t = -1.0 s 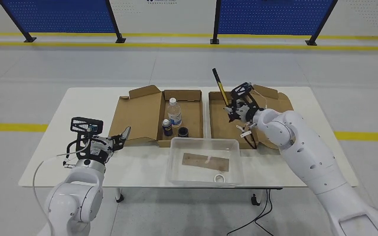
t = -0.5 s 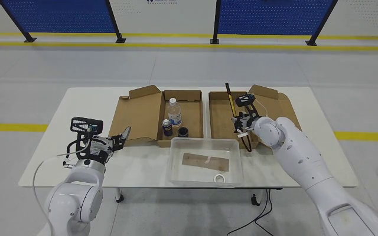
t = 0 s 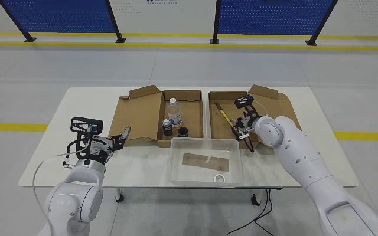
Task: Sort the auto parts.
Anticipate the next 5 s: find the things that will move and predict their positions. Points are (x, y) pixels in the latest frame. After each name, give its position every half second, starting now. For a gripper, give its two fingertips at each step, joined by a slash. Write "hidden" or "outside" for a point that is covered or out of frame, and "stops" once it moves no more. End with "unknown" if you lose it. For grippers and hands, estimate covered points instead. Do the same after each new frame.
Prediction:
white tape roll: (219, 179) (219, 179) (219, 179) (219, 179) (219, 179) (219, 179) (219, 179) (219, 179) (215, 175) (211, 171) (212, 158)
robot's right gripper: (231, 122)/(246, 117) (222, 127)/(243, 105) (215, 162)/(225, 129) (215, 180)/(218, 148) (215, 179)/(219, 147) (218, 179)/(220, 159) (218, 180)/(219, 169) (218, 180)/(218, 172) (217, 179)/(217, 176) (211, 167)/(211, 167) (202, 151)/(202, 150)

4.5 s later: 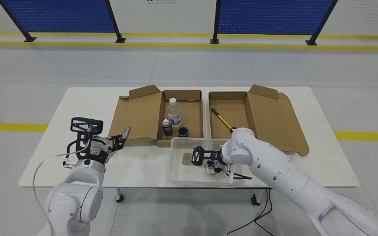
white tape roll: (211, 171) (212, 158) (212, 145) (215, 136) (221, 135) (226, 134) stops
robot's right gripper: (211, 167)/(211, 167) (202, 151)/(202, 150) (204, 146)/(204, 145) (222, 122)/(223, 121) (236, 121)/(237, 120) (228, 133)/(229, 133) (222, 133)/(232, 126) (224, 122)/(248, 108) (240, 139)/(267, 121) stops

